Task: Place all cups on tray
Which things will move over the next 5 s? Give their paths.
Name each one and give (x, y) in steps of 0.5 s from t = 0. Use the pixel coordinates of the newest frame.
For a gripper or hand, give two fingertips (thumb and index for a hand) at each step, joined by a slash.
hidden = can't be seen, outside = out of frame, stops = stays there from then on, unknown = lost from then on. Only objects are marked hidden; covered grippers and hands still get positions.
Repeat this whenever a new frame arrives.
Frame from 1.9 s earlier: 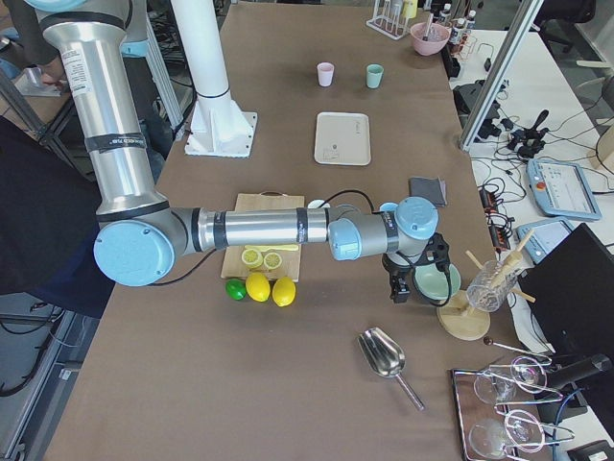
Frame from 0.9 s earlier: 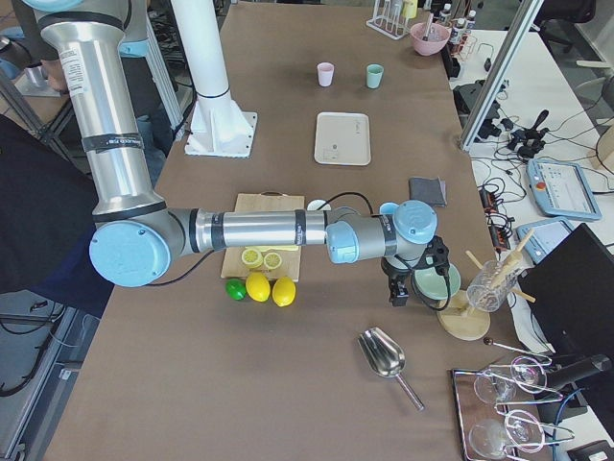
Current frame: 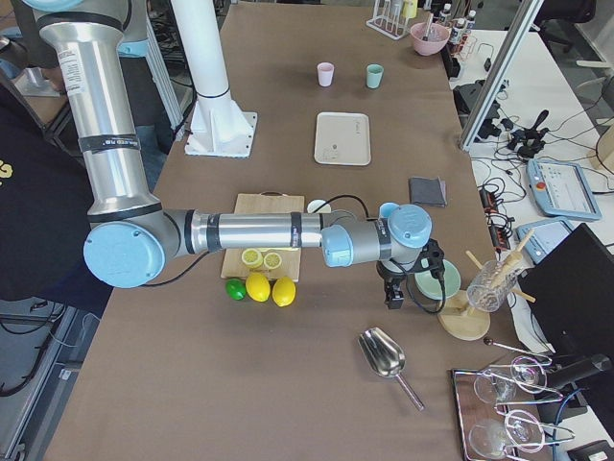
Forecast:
white cup: (319, 215) hidden hidden hidden (319, 215) (319, 214) (319, 213) (326, 191) (334, 164) (332, 152) (329, 147)
human hand on the right: outside outside outside outside (108, 123)/(105, 126) (109, 120)/(106, 123) (109, 116)/(107, 121) (120, 116)/(117, 121) (133, 117)/(129, 122) (145, 113)/(141, 118) (151, 110)/(147, 116)
robot's left gripper: outside outside outside (351, 9)/(351, 15) (349, 16)/(349, 23) (349, 16)/(349, 23) (345, 22)/(345, 29) (334, 41)/(333, 49) (328, 54)/(326, 61) (328, 63)/(327, 66) (334, 70)/(334, 70)
robot's right gripper: (383, 270)/(389, 302) (380, 266)/(385, 298) (368, 229)/(370, 258) (348, 201)/(349, 226) (331, 205)/(334, 226) (324, 209)/(326, 227) (321, 218)/(321, 222) (330, 197)/(330, 197) (338, 164)/(338, 165) (336, 155)/(336, 155) (331, 151)/(331, 152)

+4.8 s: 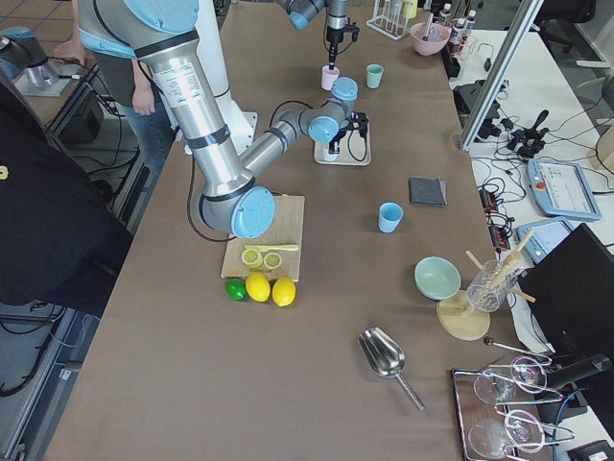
blue cup: (390, 217) (390, 217) (390, 217) (390, 217) (390, 217) (389, 215) (387, 212) (377, 187) (365, 157) (355, 142) (352, 142)
pink cup: (330, 78) hidden hidden hidden (335, 112) (335, 112) (335, 112) hidden hidden hidden hidden
human hand on the right: (153, 109)/(150, 115) (146, 112)/(142, 117) (142, 114)/(137, 119) (146, 115)/(141, 120) (150, 116)/(145, 121) (152, 117)/(147, 121) (152, 117)/(147, 122) (150, 118)/(145, 122) (147, 118)/(142, 123) (149, 115)/(144, 120) (142, 113)/(137, 118)
robot's left gripper: (330, 67)/(330, 68) (338, 82)/(338, 82) (338, 98)/(338, 99) (339, 95)/(340, 101) (362, 70)/(363, 80) (369, 61)/(370, 71) (374, 49)/(373, 59) (378, 42)/(376, 52) (372, 59)/(371, 68) (370, 68)/(370, 71) (374, 68)/(374, 68)
robot's right gripper: (332, 152)/(332, 153) (330, 150)/(330, 150) (344, 142)/(346, 156) (375, 171)/(379, 193) (390, 202)/(393, 224) (386, 213)/(388, 233) (387, 219)/(387, 221) (385, 181)/(385, 182) (364, 150)/(364, 151) (352, 144)/(352, 145) (352, 138)/(352, 146)

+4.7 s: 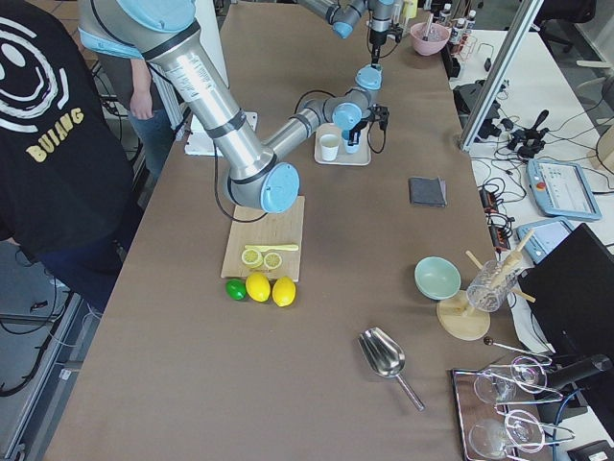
green cup: (374, 76) (367, 90) (360, 103) (353, 116) stops
human hand on the right: (152, 113)/(147, 118) (135, 112)/(131, 117) (119, 111)/(115, 117) (104, 111)/(101, 116) (113, 114)/(109, 119) (125, 116)/(120, 121) (132, 115)/(127, 119) outside outside outside outside
robot's left gripper: (373, 67)/(373, 68) (370, 76)/(370, 76) (357, 100)/(357, 100) (352, 107)/(352, 108) (354, 103)/(355, 109) (370, 69)/(370, 79) (383, 22)/(379, 32) outside/(375, 4) outside stops
robot's right gripper: (350, 144)/(350, 145) (357, 134)/(357, 146) (371, 139)/(371, 158) (374, 150)/(375, 170) (376, 156)/(377, 176) (388, 174)/(391, 195) (400, 207)/(408, 231) (397, 235)/(407, 261) (391, 253)/(401, 282) (390, 256)/(400, 285) (389, 257)/(399, 287)

